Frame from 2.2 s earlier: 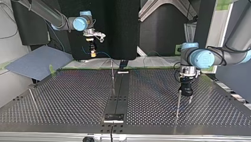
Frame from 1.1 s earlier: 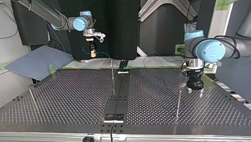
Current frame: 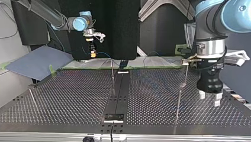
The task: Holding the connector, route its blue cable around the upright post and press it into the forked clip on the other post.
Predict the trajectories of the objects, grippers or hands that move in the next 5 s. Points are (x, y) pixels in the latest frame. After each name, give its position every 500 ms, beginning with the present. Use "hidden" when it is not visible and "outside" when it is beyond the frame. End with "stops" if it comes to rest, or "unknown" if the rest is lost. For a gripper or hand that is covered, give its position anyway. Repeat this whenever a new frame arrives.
robot's left gripper: (211, 101) (203, 86) (199, 81) (195, 86) (197, 85) (202, 84) (201, 84) (200, 84) (188, 89) (172, 91) (157, 88)

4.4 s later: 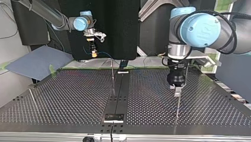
robot's left gripper: (175, 91) (161, 89) (155, 86) (163, 90) (165, 92) (160, 90) (158, 95) (160, 96) (154, 92) (145, 84) (140, 78)

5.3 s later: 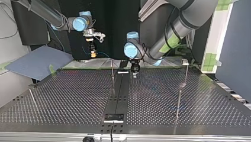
robot's left gripper: (136, 75) (131, 67) (123, 65) (123, 63) (124, 62) (124, 58) (123, 60) (124, 60) (123, 60) (123, 61) (120, 61)

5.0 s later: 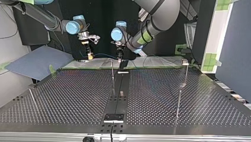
robot's left gripper: (120, 61) (118, 62) (118, 62) (118, 64) (118, 64) (117, 66) (118, 67) (119, 65) (116, 63) (117, 63) (118, 61)

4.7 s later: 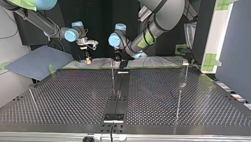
robot's left gripper: (117, 63) (118, 60) (115, 58) (115, 58) (116, 58) (118, 59) (118, 55) (121, 54) (124, 53) (131, 50) (134, 45)

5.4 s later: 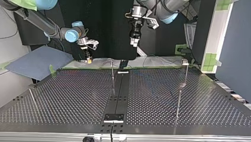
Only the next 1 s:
robot's right gripper: (90, 60) (90, 60) (83, 63)

